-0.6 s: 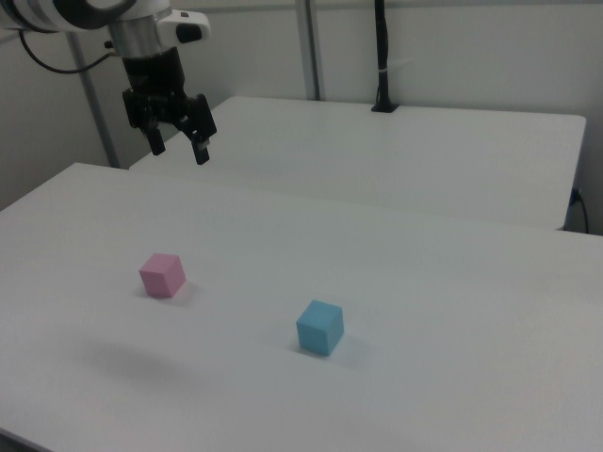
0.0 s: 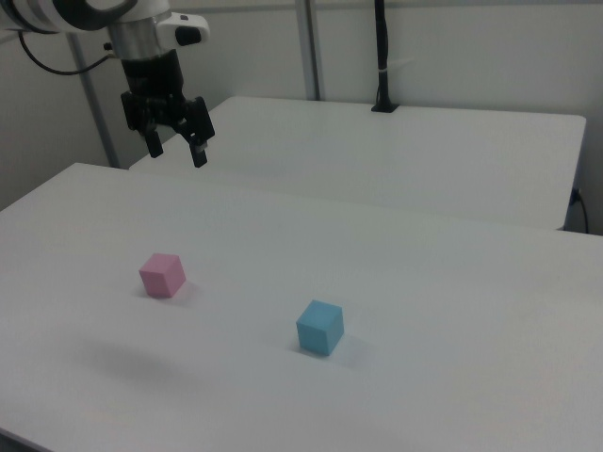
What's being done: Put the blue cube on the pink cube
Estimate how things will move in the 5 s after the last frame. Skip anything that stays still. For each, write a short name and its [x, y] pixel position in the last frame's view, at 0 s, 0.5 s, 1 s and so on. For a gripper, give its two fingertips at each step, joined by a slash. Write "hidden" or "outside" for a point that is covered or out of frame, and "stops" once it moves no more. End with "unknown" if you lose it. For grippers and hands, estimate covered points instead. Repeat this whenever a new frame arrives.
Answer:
blue cube: [320, 328] [320, 328] [320, 328] [320, 328] [320, 328] [318, 326] [315, 325] [311, 323] [258, 292] [196, 256] [168, 243]
gripper: [201, 165]/[161, 156] [201, 165]/[161, 156] [212, 167]/[169, 161] [269, 197]/[219, 190] [326, 263]/[281, 252] [336, 300]/[293, 288] [343, 321]/[303, 308] [329, 325]/[304, 317] [254, 254]/[229, 249] [187, 236]/[167, 231] [176, 241]/[157, 237]

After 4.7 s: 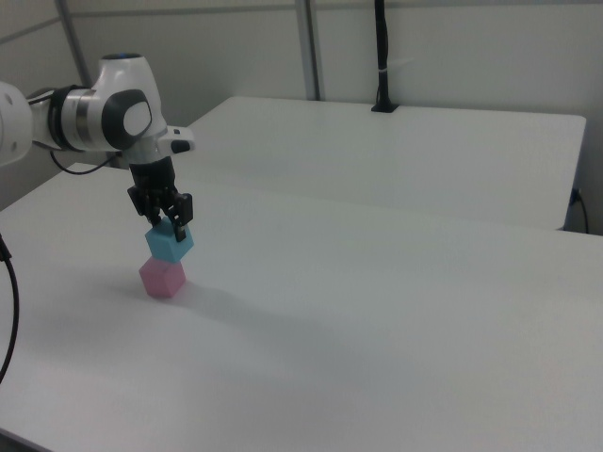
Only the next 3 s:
blue cube: [170, 241] [166, 244] [163, 246] stops
gripper: [182, 239]/[162, 234] [171, 239]/[151, 234] [174, 242]/[154, 239] [175, 248]/[145, 244] [169, 218]/[137, 213] [163, 176]/[132, 170] [207, 174]/[168, 166]

